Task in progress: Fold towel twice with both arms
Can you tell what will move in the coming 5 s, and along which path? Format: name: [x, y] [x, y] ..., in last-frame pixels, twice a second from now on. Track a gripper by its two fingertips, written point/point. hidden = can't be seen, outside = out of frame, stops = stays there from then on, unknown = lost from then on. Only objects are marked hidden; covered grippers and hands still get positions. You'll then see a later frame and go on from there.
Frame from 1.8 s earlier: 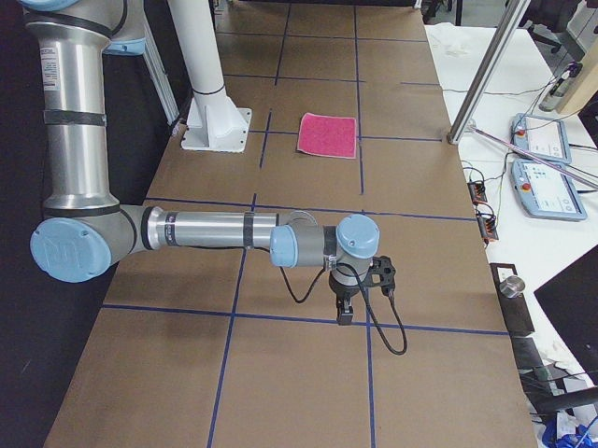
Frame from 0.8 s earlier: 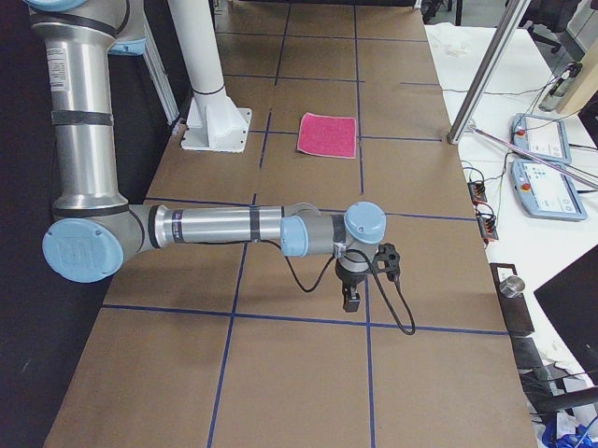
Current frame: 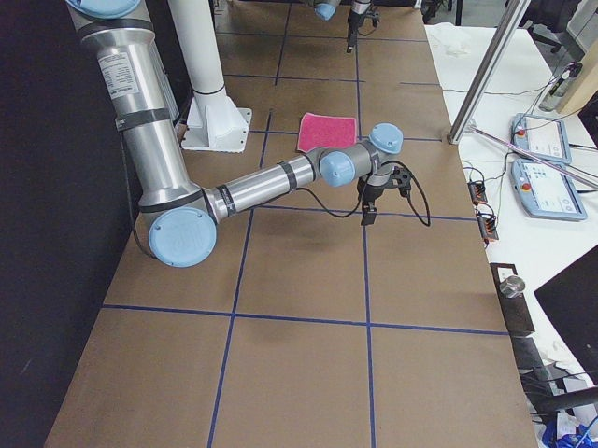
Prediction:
robot's left gripper: [347, 44]/[347, 54] [336, 68]/[340, 78] [321, 89]/[330, 99] [304, 105]/[316, 114] [298, 109]/[310, 118] [299, 109]/[311, 118] [299, 109]/[310, 119] [299, 109]/[310, 120] [301, 113]/[307, 119] stops
robot's right gripper: [359, 199]/[362, 222] [343, 168]/[341, 187] [324, 145]/[317, 161] [309, 136]/[299, 149] [310, 139]/[300, 152] [313, 142]/[303, 156] [310, 140]/[300, 154] stops

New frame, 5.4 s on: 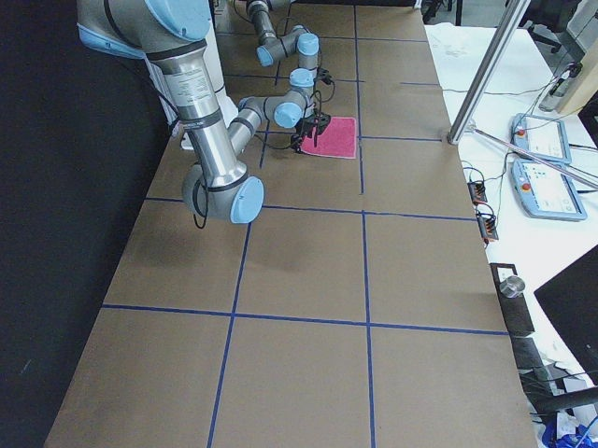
robot's right gripper: [309, 138]/[298, 152] [306, 141]/[296, 155] [302, 145]/[292, 158] [303, 144]/[292, 157] [304, 144]/[294, 157] [304, 144]/[295, 156] [302, 145]/[293, 156] [301, 147]/[293, 156] stops

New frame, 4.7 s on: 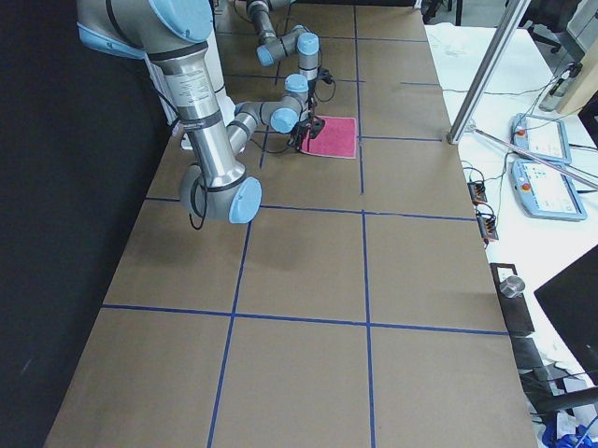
robot's left gripper: [306, 116]/[306, 116] [306, 116]/[306, 116] [306, 116]/[306, 116] [307, 115]/[307, 115] [313, 113]/[313, 113] [317, 111]/[317, 111] [313, 108]/[313, 108] stops
robot's right gripper: [299, 149]/[297, 151] [299, 150]/[299, 150] [299, 150]/[299, 151] [302, 149]/[302, 149] [308, 144]/[308, 144] [312, 141]/[311, 141] [307, 140]/[307, 140] [305, 139]/[305, 140] stops

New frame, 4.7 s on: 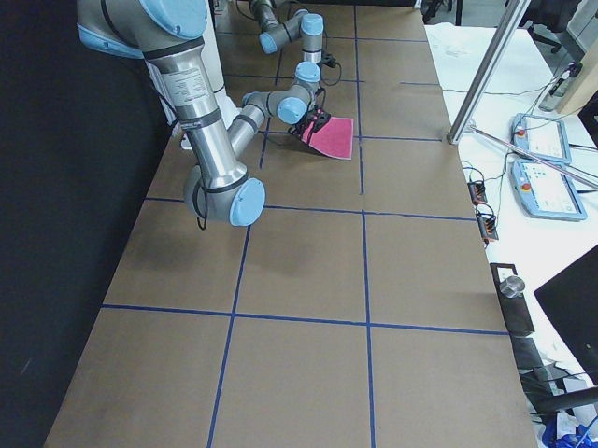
robot's left gripper: [310, 105]/[310, 105] [309, 106]/[310, 107] [315, 107]/[315, 107] [321, 104]/[321, 104] [326, 104]/[326, 104] [328, 108]/[329, 108] [331, 112]/[331, 112] [337, 111]/[337, 111] [341, 111]/[341, 111] [344, 114]/[344, 114] [346, 116]/[346, 116]
robot's right gripper: [299, 138]/[299, 139] [305, 138]/[305, 138] [311, 140]/[310, 140] [313, 139]/[313, 140] [318, 144]/[318, 144] [320, 146]/[320, 146] [324, 143]/[323, 143] [329, 143]/[329, 143] [332, 147]/[332, 147] stops

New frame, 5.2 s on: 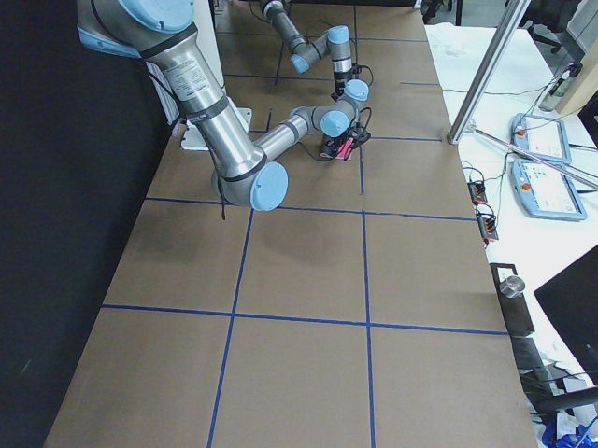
robot's left gripper: [347, 116]/[347, 116] [346, 115]/[351, 115] [344, 109]/[362, 108] [345, 101]/[361, 101] [342, 99]/[351, 103] [334, 109]/[340, 115] [333, 113]/[338, 119] [331, 115]/[336, 120] stops
robot's right gripper: [334, 152]/[334, 153] [337, 151]/[332, 155] [354, 144]/[340, 154] [375, 147]/[360, 161] [373, 163]/[362, 180] [368, 173]/[359, 191] [367, 174]/[358, 193] [365, 181]/[357, 200] [364, 194]/[357, 214] stops

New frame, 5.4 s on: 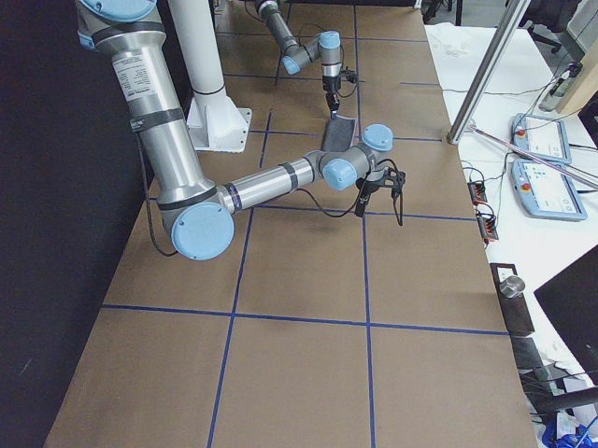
robot's left gripper: [333, 119]/[333, 119] [334, 111]/[334, 111] [338, 113]/[338, 113] [333, 129]/[333, 130] [331, 138]/[330, 138] [330, 143]/[329, 143] [327, 146]/[327, 147] [335, 138]/[325, 149] [352, 107]/[341, 119] [364, 70]/[357, 80] [374, 28]/[370, 34]
robot's right gripper: [366, 195]/[359, 215] [367, 196]/[360, 216] [368, 197]/[361, 217] [370, 201]/[363, 222] [370, 207]/[363, 228] [373, 204]/[365, 226] [374, 205]/[366, 226] [374, 202]/[367, 224] [376, 193]/[370, 215] [385, 204]/[383, 228] [392, 230]/[395, 258]

